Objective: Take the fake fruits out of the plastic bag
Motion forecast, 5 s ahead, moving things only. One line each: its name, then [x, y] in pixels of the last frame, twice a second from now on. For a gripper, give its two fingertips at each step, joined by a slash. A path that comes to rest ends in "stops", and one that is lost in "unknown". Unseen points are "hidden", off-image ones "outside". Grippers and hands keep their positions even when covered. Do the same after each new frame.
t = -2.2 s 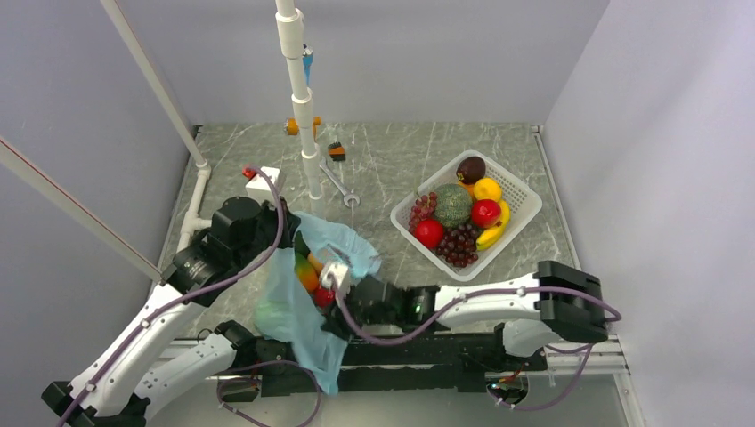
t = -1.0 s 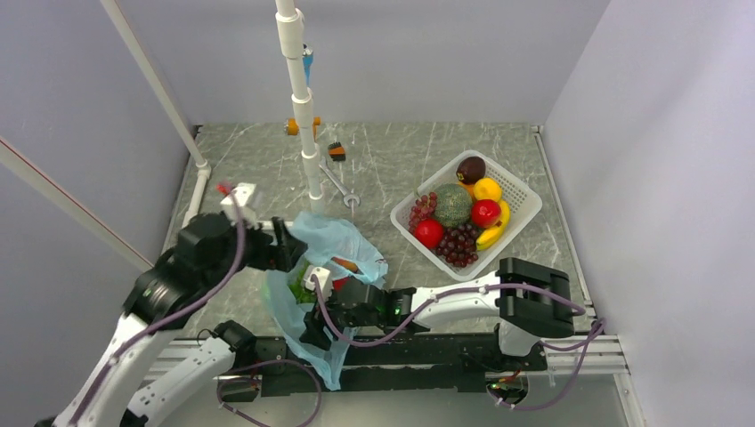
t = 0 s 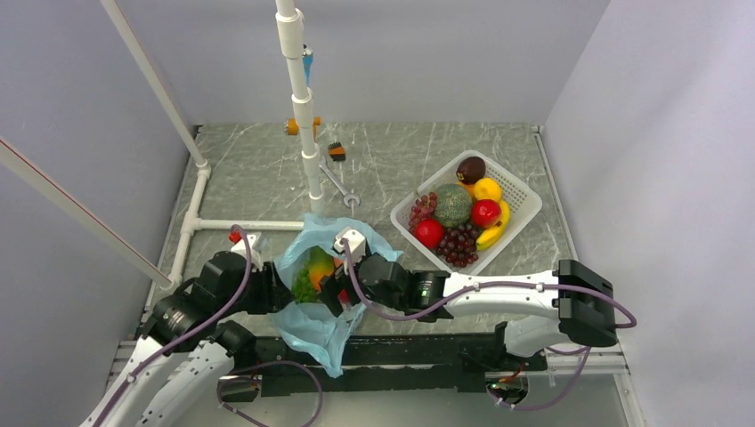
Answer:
red-yellow pomegranate: [341, 287] [338, 283] [335, 279] [346, 269] [387, 248] [434, 217] [470, 218] [466, 240] [463, 256] stops
green-orange mango: [321, 269] [323, 273] [324, 275] [330, 278] stops
robot's right gripper: [317, 295]/[342, 268] [341, 301]/[365, 274] [345, 295]/[360, 278] [341, 281]/[359, 263] [378, 262]/[397, 245] [421, 223]/[446, 218] [456, 217]/[479, 227] [460, 241]/[481, 253] [447, 240]/[479, 252] [377, 271]/[399, 250] [321, 314]/[327, 301]

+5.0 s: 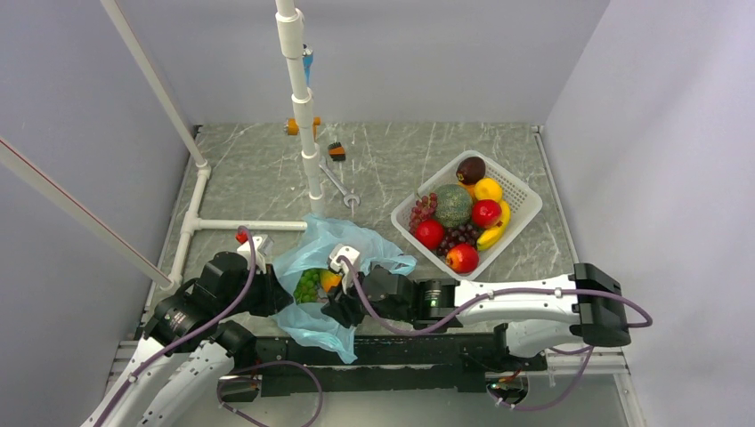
green-orange mango: [333, 280] [332, 278] [330, 277] hidden [323, 276] [325, 285] [328, 293] [396, 232] [448, 211] [449, 226] [448, 234]
robot's right gripper: [322, 309]/[328, 298] [324, 289]/[340, 277] [318, 284]/[339, 272] [315, 282]/[340, 268] [319, 280]/[338, 268] [316, 284]/[333, 269] [326, 310]/[333, 287] [386, 220]/[407, 210] [446, 209]/[467, 217] [444, 221]/[464, 229] [438, 217]/[469, 228]

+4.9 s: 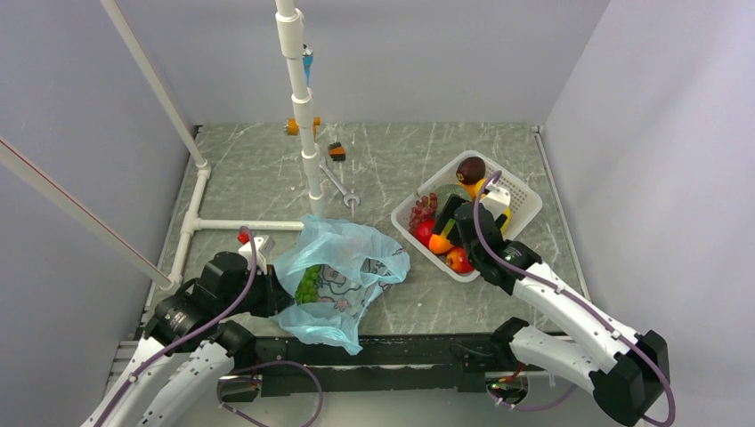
orange-pink peach: [350, 250] [350, 250] [350, 250] [350, 250] hidden [350, 248] hidden hidden hidden [337, 282] [358, 260]
robot's right gripper: [440, 217]/[470, 229] [381, 242]/[409, 231] [331, 303]/[347, 274] [324, 298]/[339, 278] [328, 279]/[347, 261] [329, 262]/[358, 241] [339, 250]/[368, 234] [340, 252]/[364, 238] [330, 264]/[353, 247] [325, 290]/[342, 266] [342, 271]/[360, 245]

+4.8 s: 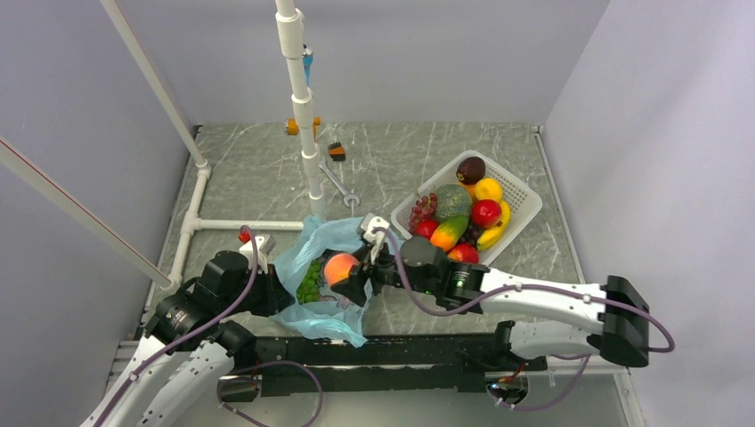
orange-pink peach: [342, 271] [395, 235] [432, 210] hidden hidden hidden hidden [518, 201] stops
robot's right gripper: [333, 285]/[348, 258] [376, 243]/[401, 228] [442, 186]/[470, 199] [509, 166]/[529, 189] [517, 181]/[535, 205] [511, 188]/[528, 211] [508, 177]/[530, 205] [442, 170]/[472, 185] [375, 218]/[404, 208] [322, 314]/[331, 295] [317, 304]/[328, 289]

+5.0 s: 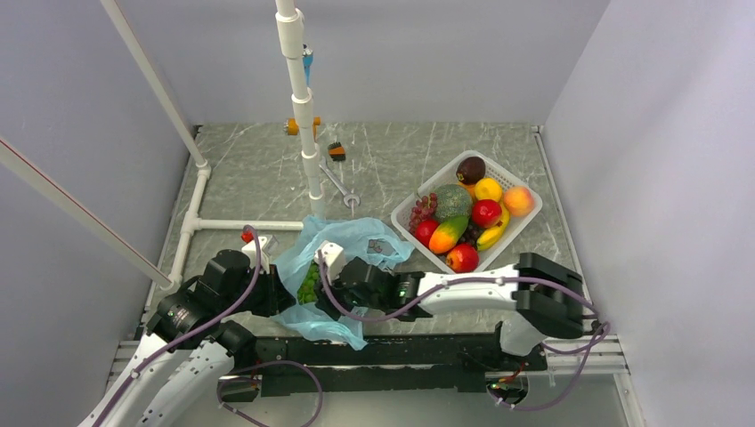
green grape bunch: [309, 283] [309, 283] [309, 283] [309, 283] [311, 282] [312, 282] [319, 282] [321, 284] [321, 284] [321, 284] [330, 284]
robot's right gripper: [316, 304]/[327, 290] [304, 304]/[318, 288] [303, 281]/[330, 261] [295, 282]/[321, 264] [291, 264]/[320, 260] [309, 256]/[316, 255] [322, 250]/[325, 250] [318, 266]/[328, 261] [319, 278]/[339, 268] [328, 268]/[331, 266] [330, 265]/[332, 264]

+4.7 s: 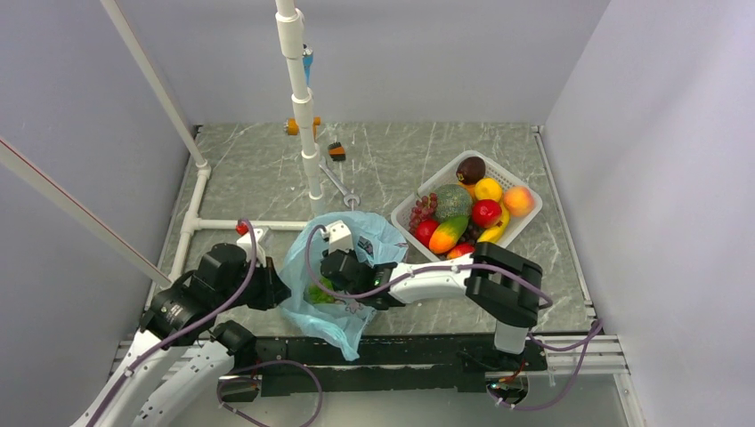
green grape bunch: [322, 284] [337, 284] [332, 274] [333, 250] [382, 193] [459, 174] [479, 204] [474, 215] hidden [474, 217] [474, 217]
robot's right gripper: [331, 268]/[334, 267] [331, 267]/[333, 266] [324, 268]/[325, 267] [322, 235]/[323, 234] [386, 173]/[387, 172] [464, 159]/[465, 160] [493, 194]/[494, 195] [468, 196]/[485, 205] [413, 190]/[447, 191] [328, 281]/[341, 262] [334, 289]/[347, 272]

